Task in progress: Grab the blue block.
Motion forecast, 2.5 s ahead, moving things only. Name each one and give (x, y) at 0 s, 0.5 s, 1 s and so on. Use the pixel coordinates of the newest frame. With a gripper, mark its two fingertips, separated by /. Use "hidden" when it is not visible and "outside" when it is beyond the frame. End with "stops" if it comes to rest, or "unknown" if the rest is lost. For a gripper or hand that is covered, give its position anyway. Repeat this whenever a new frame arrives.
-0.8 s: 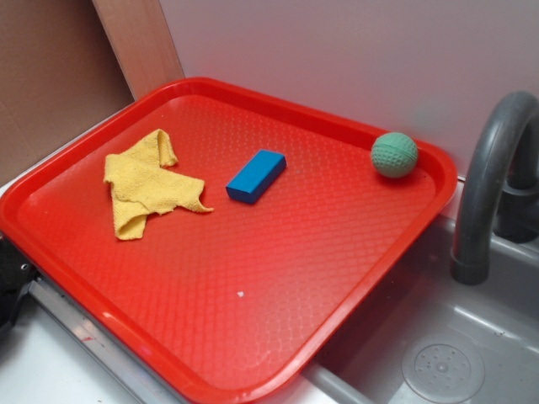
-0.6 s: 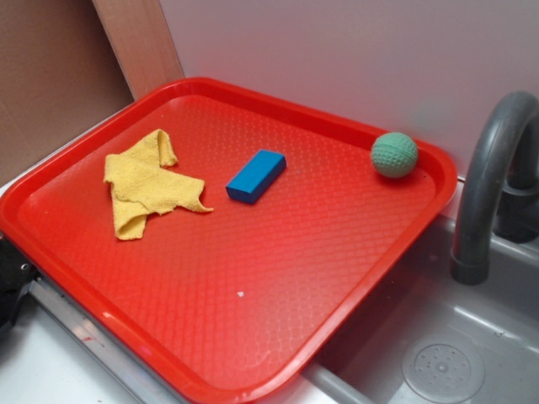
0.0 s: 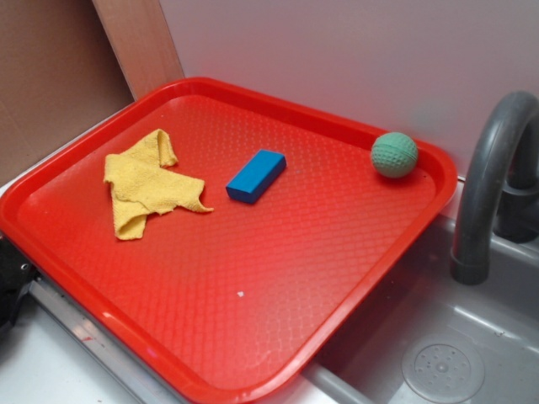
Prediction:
blue rectangular block: (256, 176) (256, 176) (256, 176) (259, 178) (240, 163) (216, 143)
robot's right gripper: outside (93, 48)/(136, 43) (196, 117)/(235, 120) (237, 178)/(273, 190) (239, 191)/(273, 204) (203, 166)/(232, 185)

